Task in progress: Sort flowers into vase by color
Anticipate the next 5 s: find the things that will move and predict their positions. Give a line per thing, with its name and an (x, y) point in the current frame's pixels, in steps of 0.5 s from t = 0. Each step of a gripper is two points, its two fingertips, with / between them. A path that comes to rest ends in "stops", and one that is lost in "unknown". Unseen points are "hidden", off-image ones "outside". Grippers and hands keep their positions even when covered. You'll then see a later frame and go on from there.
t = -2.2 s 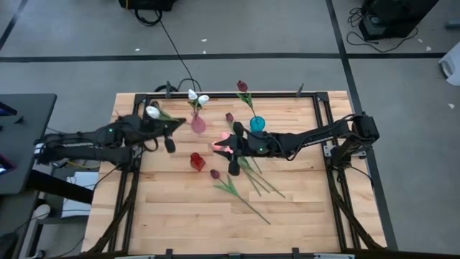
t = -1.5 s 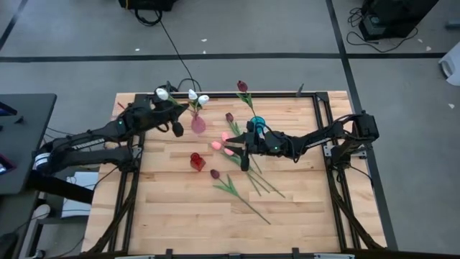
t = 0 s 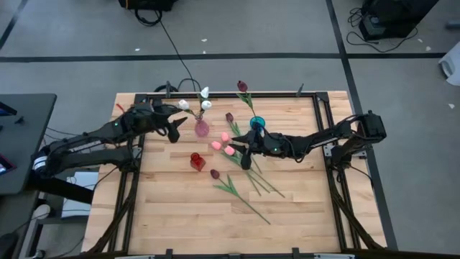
dark red tulip: (242, 140) (242, 140) (242, 140) (242, 140) (242, 140) (244, 145) (251, 132) (270, 108) (264, 91) (261, 90) (259, 99)
robot's left gripper: (183, 110)/(187, 117) (190, 124)/(193, 132) (191, 127)/(193, 136) (191, 129)/(194, 136) stops
robot's right gripper: (230, 145)/(232, 140) (243, 162)/(245, 156) (241, 164)/(244, 160) (241, 147)/(245, 143) (242, 144)/(245, 141) (245, 146)/(245, 146) (257, 139)/(257, 139) (268, 115)/(268, 115) (262, 94)/(262, 94) (259, 91)/(259, 91) (256, 97)/(256, 97)

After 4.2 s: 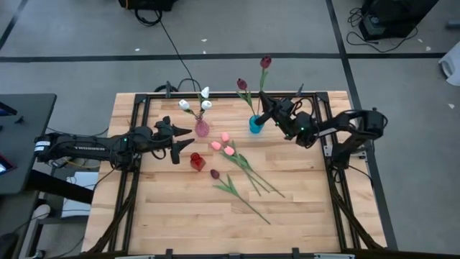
dark red tulip: (262, 85) (260, 94) (258, 102) (255, 105) stops
pink tulip: (251, 170) (251, 170) (251, 170) (251, 170) (251, 170) (251, 169) (241, 162) (228, 153) (222, 150) (218, 148) (217, 149)
robot's left gripper: (192, 131)/(195, 139) (192, 131)/(195, 139) (192, 131)/(195, 139) (192, 132)/(194, 140) (192, 131)/(194, 139) (193, 133)/(195, 141) (193, 133)/(195, 141) (198, 138)/(199, 146) (212, 147)/(211, 156) (224, 147)/(223, 154) (223, 151)/(223, 152)
robot's right gripper: (260, 92)/(260, 92) (259, 91)/(259, 91) (255, 102)/(256, 101) (253, 124)/(257, 119) (247, 163)/(249, 157) (252, 172)/(254, 167) (252, 167)/(252, 166) (231, 151)/(232, 151) (215, 147)/(215, 147) (215, 147)/(215, 147) (215, 151)/(216, 148)

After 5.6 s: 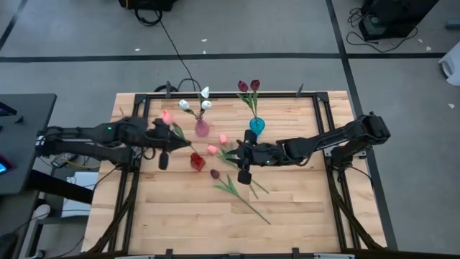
pink tulip: (237, 164) (237, 164) (237, 164) (237, 164) (237, 164) (236, 159) (232, 154) (214, 154) (207, 159) (208, 158) (203, 155)
robot's left gripper: (191, 143)/(191, 143) (189, 143)/(189, 143) (189, 142)/(190, 147) (181, 144)/(182, 150) (187, 162)/(186, 168) (189, 170)/(188, 177) (196, 164)/(196, 172) (201, 161)/(201, 168) (213, 159)/(213, 165) (218, 158)/(218, 163) (217, 160)/(217, 160)
robot's right gripper: (227, 160)/(228, 154) (228, 162)/(229, 156) (235, 163)/(237, 157) (237, 165)/(239, 159) (237, 166)/(240, 160) (235, 164)/(238, 160) (238, 151)/(238, 151) (215, 157)/(215, 157) (208, 160)/(208, 159) (208, 159)/(208, 159) (209, 160)/(209, 156)

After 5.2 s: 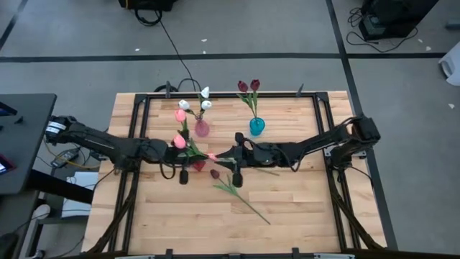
pink tulip: (199, 154) (181, 146) (183, 147) (187, 147) stops
pink tulip: (239, 163) (239, 163) (239, 163) (239, 163) (239, 163) (239, 163) (239, 163) (239, 163) (240, 163) (239, 163) (229, 162)
robot's left gripper: (209, 157)/(209, 157) (187, 150)/(187, 150) (187, 149)/(187, 149) (190, 149)/(191, 154) (185, 162)/(185, 168) (190, 172)/(189, 178) (190, 169)/(190, 175) (190, 168)/(190, 174) (191, 168)/(191, 174) stops
robot's right gripper: (215, 162)/(215, 156) (225, 163)/(226, 158) (225, 163)/(226, 158) (225, 164)/(226, 158) (232, 164)/(233, 159) (233, 167)/(234, 162) (236, 166)/(237, 161) (238, 166)/(239, 162) (240, 166)/(241, 161) (243, 165)/(243, 165) (239, 157)/(239, 156)

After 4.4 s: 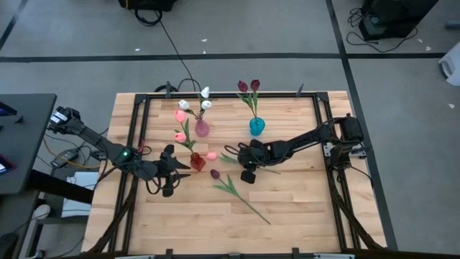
pink tulip: (189, 147) (189, 147) (189, 147) (192, 145) (201, 142) stops
pink tulip: (241, 163) (231, 162) (222, 162) (214, 161) (211, 161) (211, 161) (198, 157) (182, 148) (177, 146) (179, 148) (181, 150)
robot's left gripper: (191, 168)/(191, 174) (193, 171)/(193, 177) (195, 165)/(195, 172) (211, 163)/(212, 169) (218, 161)/(218, 168) (218, 162)/(218, 163) (205, 159)/(205, 160) (184, 147)/(184, 147) (192, 153)/(192, 154) (193, 154)/(193, 156) (188, 149)/(190, 157)
robot's right gripper: (242, 166)/(243, 164) (241, 159)/(241, 159) (225, 160)/(225, 160) (213, 162)/(213, 162) (211, 162)/(210, 161) (211, 162)/(211, 162) (220, 166)/(219, 159) (225, 167)/(226, 160) stops

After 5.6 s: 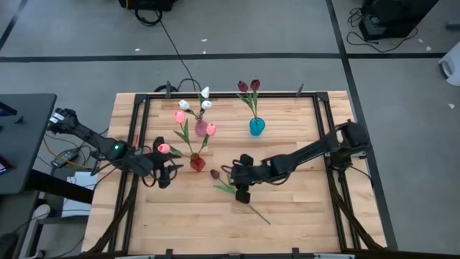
dark red tulip: (237, 195) (237, 195) (237, 195) (237, 195) (239, 183) (250, 155) (251, 124) (250, 113) (249, 107) (248, 108) (251, 114)
robot's left gripper: (182, 157)/(184, 165) (177, 152)/(178, 160) (175, 147)/(177, 155) (175, 148)/(177, 155) (175, 149)/(177, 156) (177, 153)/(179, 161) (176, 147)/(178, 156) stops
robot's right gripper: (230, 184)/(231, 178) (233, 188)/(233, 183) (238, 198)/(238, 193) (238, 199)/(239, 194) (241, 190)/(241, 190) (255, 157)/(255, 157) (254, 128)/(254, 128) (248, 114)/(248, 114) (250, 106)/(250, 106) (246, 110)/(246, 110) (253, 117)/(254, 114)

